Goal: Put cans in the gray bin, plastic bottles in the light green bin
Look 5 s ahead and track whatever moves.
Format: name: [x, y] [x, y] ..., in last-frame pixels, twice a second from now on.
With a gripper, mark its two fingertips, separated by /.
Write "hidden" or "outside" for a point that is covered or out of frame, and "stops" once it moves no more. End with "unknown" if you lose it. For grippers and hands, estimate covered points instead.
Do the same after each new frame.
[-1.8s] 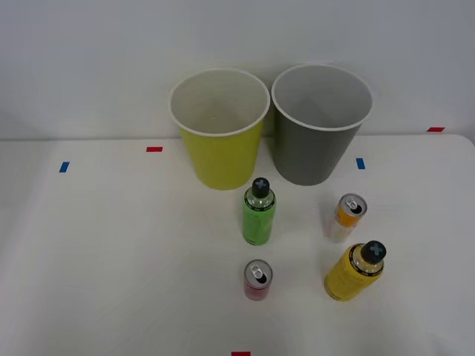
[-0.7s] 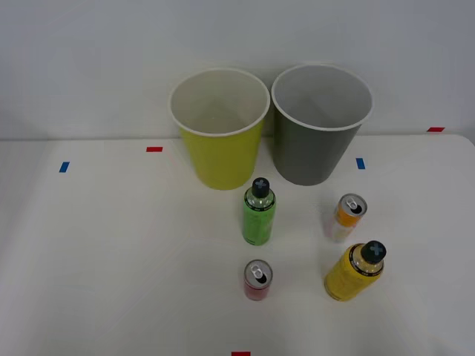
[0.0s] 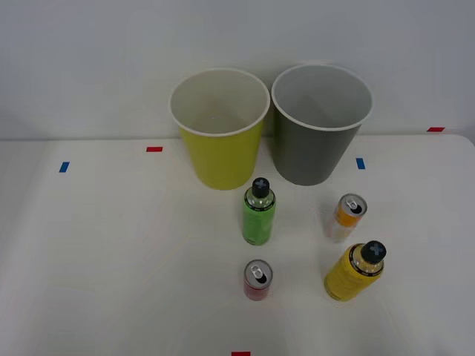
gripper with blue fingers: outside outside outside outside outside [348, 313]/[397, 286] [338, 297]/[387, 270] [323, 273]/[370, 247] [316, 264]/[362, 238] [319, 262]/[359, 239] [330, 257]/[351, 245]

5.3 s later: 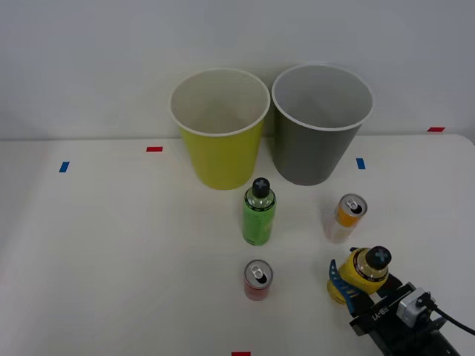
yellow plastic bottle with black cap: [358, 275] [397, 291] [394, 238] [335, 156] [266, 99] [218, 59] [217, 48] [215, 54] [211, 106] [210, 140] [208, 143]
gripper with blue fingers: [333, 260]/[351, 248] [366, 272]/[384, 261] [358, 221]/[377, 209] [299, 144]/[318, 134] [236, 86]/[256, 78] [195, 45]/[215, 40] [195, 36]/[215, 32] [190, 37]/[218, 32] [175, 40]/[226, 32] [169, 41]/[228, 32] [173, 36]/[230, 27]

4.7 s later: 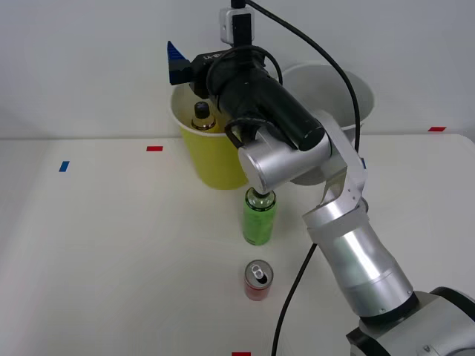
gripper with blue fingers: [168, 41]/[227, 32] [183, 33]/[237, 25] [220, 33]/[271, 30] [288, 133]/[339, 120] [349, 205]/[412, 189] [390, 269]/[460, 259] outside outside outside outside outside

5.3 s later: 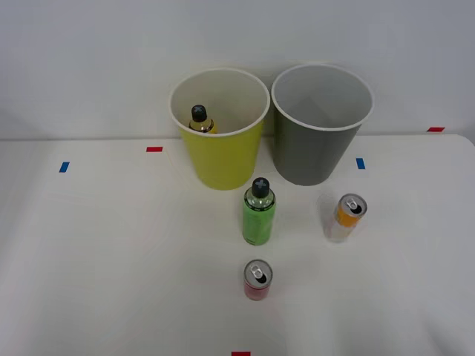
gripper with blue fingers: outside [411, 355]/[463, 336] [409, 355]/[461, 338] [402, 355]/[454, 344] [405, 355]/[457, 343] [404, 355]/[456, 347] stops

